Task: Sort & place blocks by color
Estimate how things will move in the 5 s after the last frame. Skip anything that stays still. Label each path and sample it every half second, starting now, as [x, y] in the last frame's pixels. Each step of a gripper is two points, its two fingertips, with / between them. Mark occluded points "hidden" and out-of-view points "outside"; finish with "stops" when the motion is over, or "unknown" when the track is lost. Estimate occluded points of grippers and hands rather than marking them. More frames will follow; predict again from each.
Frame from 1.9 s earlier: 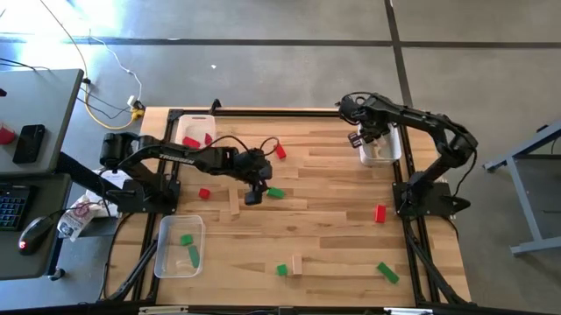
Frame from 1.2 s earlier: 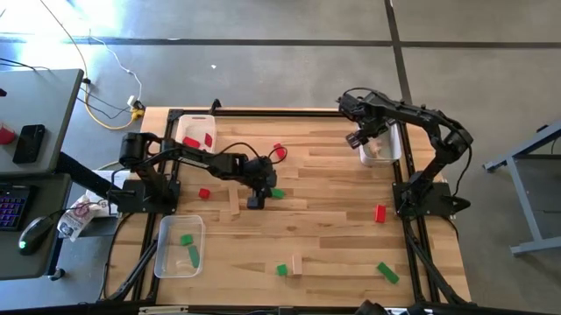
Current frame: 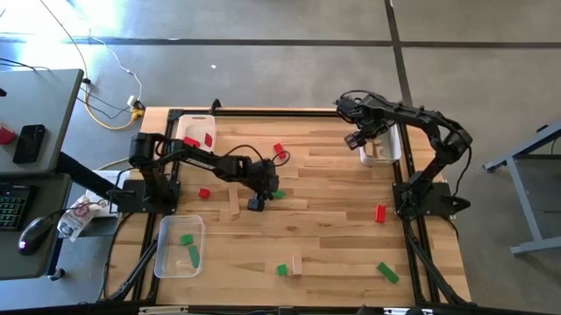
green rectangular block: [277, 193] [274, 190] [259, 186] [237, 193] [217, 211] [197, 229] [190, 234] [186, 236] hidden hidden hidden
robot's left gripper: [273, 189]/[272, 195] [270, 186]/[269, 192] [258, 180]/[257, 185] [230, 187]/[230, 193] [213, 209]/[213, 215] [193, 227]/[194, 234] [182, 234]/[183, 240] [179, 235]/[181, 241] [180, 233]/[183, 240] [174, 223]/[182, 234] [188, 211]/[195, 223]
robot's right gripper: [366, 143]/[376, 136] [372, 145]/[380, 139] [375, 146]/[382, 140] [370, 148]/[377, 142] [366, 149]/[373, 142] [362, 150]/[369, 144] [353, 153]/[360, 147] [324, 138]/[331, 132] [303, 132]/[309, 125] [293, 130]/[300, 120] [292, 129]/[300, 121]

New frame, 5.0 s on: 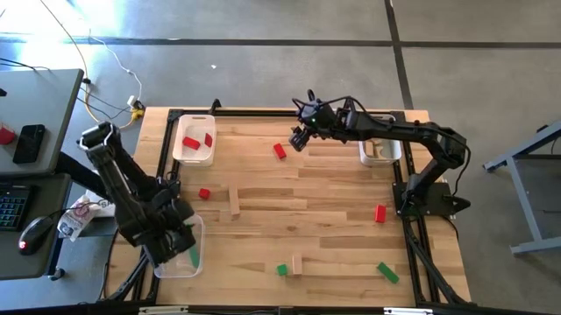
robot's left gripper: [188, 211]/[195, 223] [205, 171]/[213, 184] [194, 136]/[205, 146] [224, 128]/[232, 140] [230, 105]/[238, 116] [237, 120]/[243, 130] [238, 128]/[245, 138] [241, 130]/[247, 140] [243, 127]/[249, 138] stops
robot's right gripper: [292, 129]/[300, 121] [294, 134]/[303, 126] [286, 139]/[294, 131] [280, 137]/[288, 130] [276, 140]/[284, 133] [275, 147]/[282, 141] [275, 154]/[283, 147] [276, 155]/[284, 148] [275, 150]/[283, 143] [279, 158]/[286, 151] [279, 160]/[287, 154]

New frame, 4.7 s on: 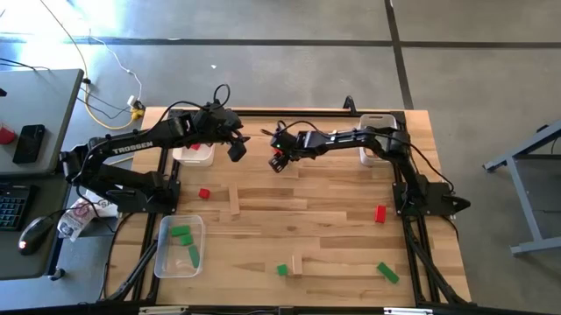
red rectangular block: [280, 151] [280, 151] [280, 151] [281, 157] [281, 161] hidden [265, 163] [261, 161] [260, 158] [260, 157] [255, 150]
robot's left gripper: [243, 127]/[249, 138] [247, 122]/[253, 133] [248, 121]/[254, 131] [248, 121]/[256, 129] [251, 127]/[258, 135] [254, 134]/[260, 141] [256, 147]/[260, 152] [258, 156]/[262, 162] [259, 159]/[261, 164] [261, 155]/[261, 157] [253, 152]/[254, 154]
robot's right gripper: [279, 158]/[287, 151] [282, 160]/[287, 156] [283, 161]/[286, 158] [284, 166]/[287, 162] [283, 170]/[285, 165] [280, 167]/[282, 162] [274, 165]/[275, 160] [268, 167]/[269, 161] [267, 164]/[269, 158] [269, 163]/[270, 156] [285, 162]/[289, 149]

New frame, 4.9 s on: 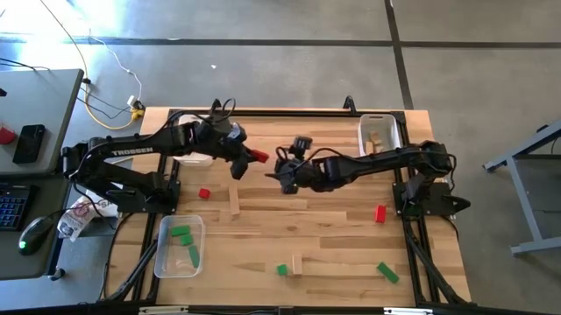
red rectangular block: [259, 156] hidden hidden hidden [197, 152] [197, 157] stops
robot's left gripper: [257, 155]/[257, 157] [232, 136]/[234, 138] [206, 132]/[209, 133] [199, 138]/[201, 140] [195, 139]/[200, 143] [193, 138]/[200, 145] [204, 134]/[211, 141] [208, 138]/[215, 145] [208, 138]/[216, 145] [209, 138]/[216, 145] [241, 132]/[247, 138]
robot's right gripper: [281, 163]/[284, 149] [293, 161]/[298, 149] [298, 162]/[304, 150] [298, 163]/[304, 151] [309, 163]/[316, 151] [321, 178]/[329, 166] [334, 202]/[340, 189] [358, 217]/[364, 205] [378, 244]/[385, 232] [386, 268]/[392, 255] [383, 275]/[391, 264]

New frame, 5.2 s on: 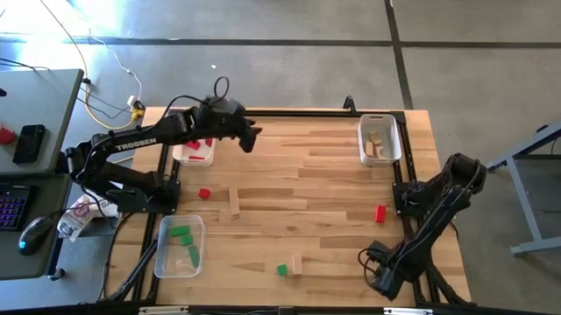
long green block: hidden hidden hidden hidden hidden hidden [295, 186] [293, 175] [289, 164] [287, 156] [284, 149]
robot's left gripper: [255, 123]/[261, 129] [264, 107]/[270, 113] [266, 98]/[271, 105] [275, 113]/[279, 120] [278, 130]/[281, 137] [278, 147]/[281, 153] [273, 158]/[277, 164] [275, 157]/[279, 163] [278, 153]/[282, 158] [279, 150]/[284, 156] [279, 147]/[283, 153]
robot's right gripper: [385, 277]/[393, 266] [387, 284]/[396, 273] [392, 282]/[394, 279] [378, 275]/[381, 272] [350, 249]/[353, 246] [327, 221]/[328, 218] [302, 199]/[303, 196] [295, 175]/[296, 171] [295, 162]/[296, 158] [292, 153]/[293, 149] [286, 151]/[287, 147]

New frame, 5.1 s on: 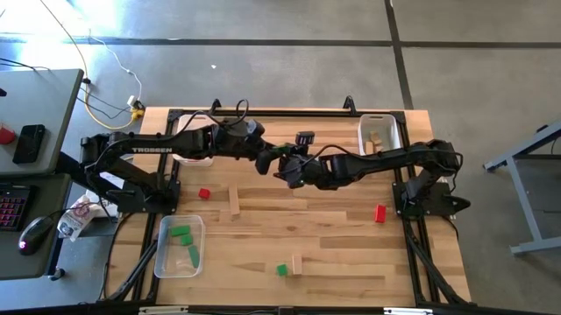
long green block: [283, 148] [279, 150] [274, 152] hidden hidden hidden [191, 235] stops
small green cube: [187, 240] [187, 240] [187, 240] [187, 240] [187, 240] [187, 240] [181, 244] [177, 248] stops
robot's left gripper: [279, 148]/[283, 153] [280, 145]/[281, 147] [274, 151]/[275, 153] [251, 167]/[252, 169] [211, 198]/[212, 200] [188, 221]/[189, 223] [181, 225]/[184, 228] [184, 218]/[189, 227] [196, 213]/[198, 222] [212, 181]/[214, 192] [229, 167]/[236, 176]

